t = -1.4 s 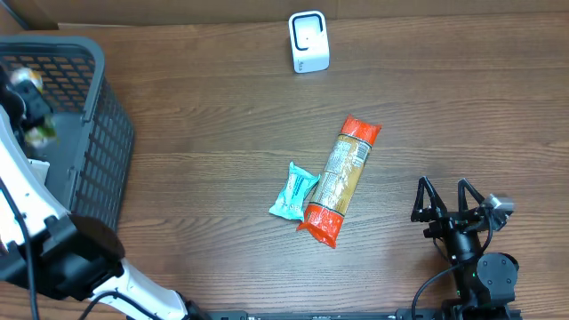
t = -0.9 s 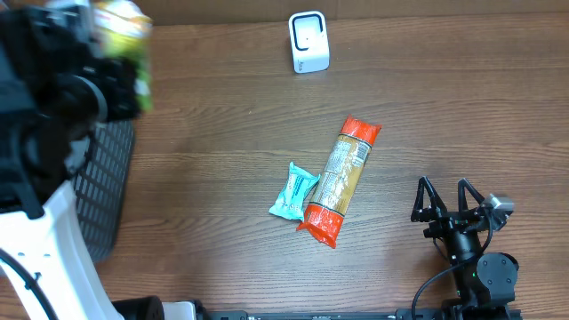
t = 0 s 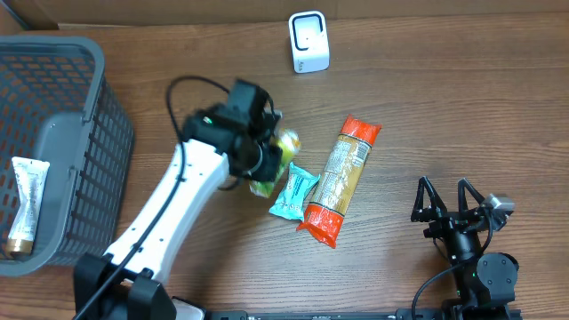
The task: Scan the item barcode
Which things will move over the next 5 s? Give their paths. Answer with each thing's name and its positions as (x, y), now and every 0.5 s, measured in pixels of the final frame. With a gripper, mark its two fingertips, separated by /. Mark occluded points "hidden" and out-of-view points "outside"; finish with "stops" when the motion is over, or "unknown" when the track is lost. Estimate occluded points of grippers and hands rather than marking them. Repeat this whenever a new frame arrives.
green and yellow snack pouch: (275, 164) (282, 178) (290, 192) (295, 201) (297, 202) (299, 204) stops
robot's left gripper: (272, 172)/(272, 172) (286, 203)/(287, 203) (290, 205)/(290, 205) (290, 206)/(294, 206) (274, 188)/(314, 196) (223, 115)/(276, 122) (101, 120)/(156, 104) (87, 88)/(146, 74) (36, 83)/(101, 58) outside/(40, 78) outside/(36, 116)

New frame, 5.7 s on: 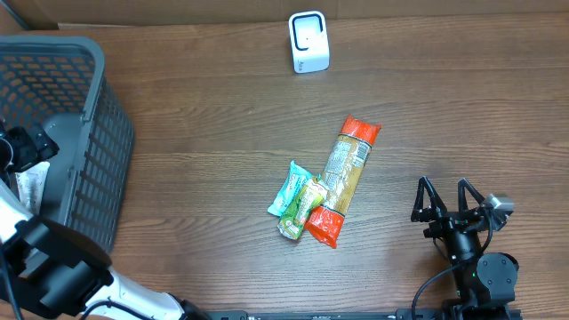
white tube with gold cap: (27, 204) (27, 204) (27, 204) (34, 199) (55, 181) (100, 138) (145, 95) (190, 52) (221, 96) (251, 141) (266, 172)
robot's left gripper: (11, 173)/(54, 147) (17, 192)/(57, 167) (13, 202)/(57, 180) (41, 197)/(54, 191) (70, 175)/(71, 175) (21, 108)/(21, 108) (14, 38)/(14, 38) (198, 30)/(199, 30) (275, 109)/(275, 109) (276, 132)/(276, 132) (269, 166)/(269, 166)

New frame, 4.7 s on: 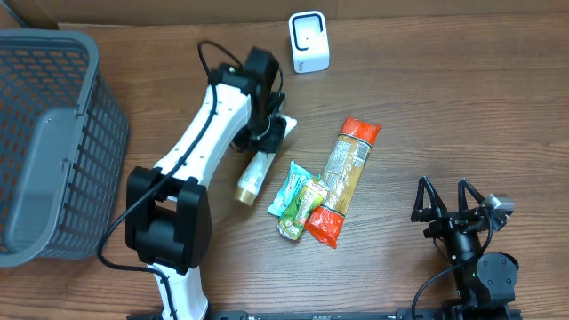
white tube with gold cap: (263, 159) (268, 181) stops
robot's left gripper: (272, 148)/(272, 148) (269, 169)/(278, 171) (275, 164)/(291, 167) (256, 142)/(292, 150) (199, 144)/(249, 147) (181, 154)/(231, 150) (175, 158)/(226, 153) (146, 170)/(197, 157) (140, 176)/(191, 161) stops

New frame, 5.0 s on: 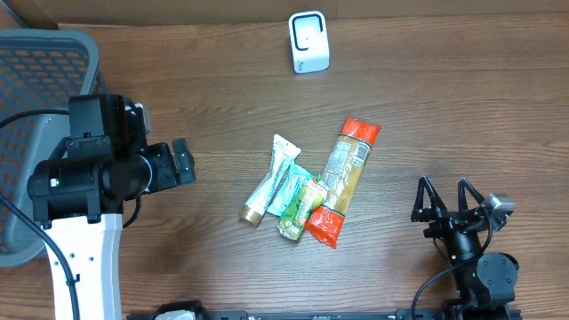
robot's right gripper: (423, 178)/(460, 181) (423, 178)/(460, 181) (423, 178)/(460, 181) (423, 178)/(460, 181) (418, 180)/(454, 179) (393, 200)/(426, 188) (399, 202)/(438, 188) (396, 197)/(436, 195) (388, 191)/(427, 193) (388, 194)/(428, 197) (409, 192)/(456, 192)

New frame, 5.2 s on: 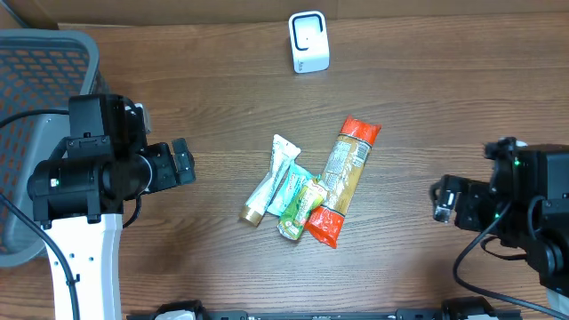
robot's right gripper: (432, 191)/(486, 200) (442, 190)/(497, 203) (420, 190)/(470, 198) (411, 187)/(459, 194) (411, 185)/(458, 192) (410, 180)/(457, 187) (404, 174)/(449, 182) (405, 166)/(450, 172) (419, 162)/(469, 163) (426, 164)/(479, 169) (380, 173)/(433, 175)

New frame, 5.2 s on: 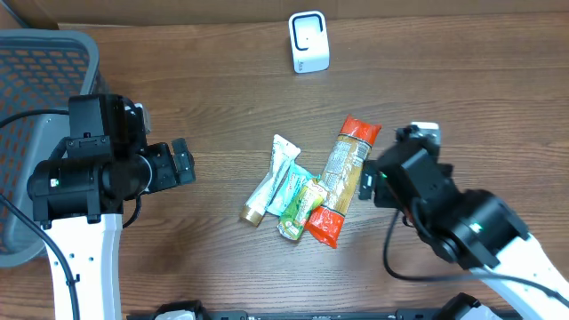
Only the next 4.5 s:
robot's right gripper: (368, 168)/(420, 171) (347, 169)/(396, 169) (361, 164)/(406, 165) (360, 168)/(404, 167) (360, 168)/(404, 167) (360, 168)/(404, 167) (361, 168)/(405, 167) (360, 168)/(404, 167) (351, 160)/(394, 163) (343, 157)/(383, 162)

